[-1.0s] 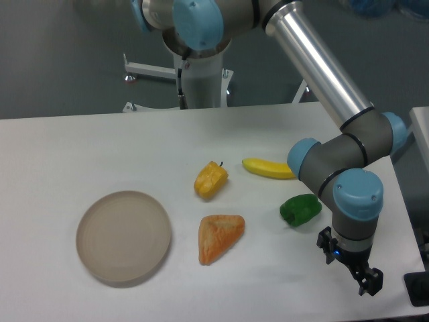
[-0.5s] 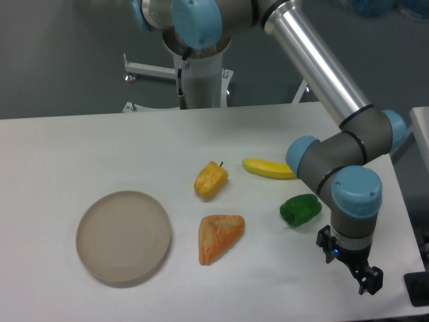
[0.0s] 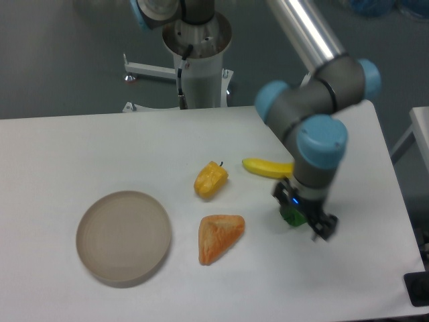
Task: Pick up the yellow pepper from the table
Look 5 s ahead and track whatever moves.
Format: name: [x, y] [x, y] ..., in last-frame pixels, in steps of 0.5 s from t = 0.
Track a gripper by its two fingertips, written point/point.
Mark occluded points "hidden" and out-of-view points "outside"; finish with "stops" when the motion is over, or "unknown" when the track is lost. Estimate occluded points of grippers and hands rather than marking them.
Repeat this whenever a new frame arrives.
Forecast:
yellow bell pepper: [211, 180] [211, 180] [211, 180] [211, 180] [211, 180] [211, 180] [211, 180] [211, 181] [211, 183] [217, 187] [235, 196]
gripper: [304, 226]/[274, 200] [293, 215]/[264, 190] [289, 211]/[260, 186] [267, 204]/[239, 181] [243, 194]/[215, 173] [231, 184]/[204, 165] [226, 185]/[201, 165] [225, 186]/[200, 166] [221, 185]/[206, 173] [228, 191]/[214, 180] [266, 203]/[250, 191]

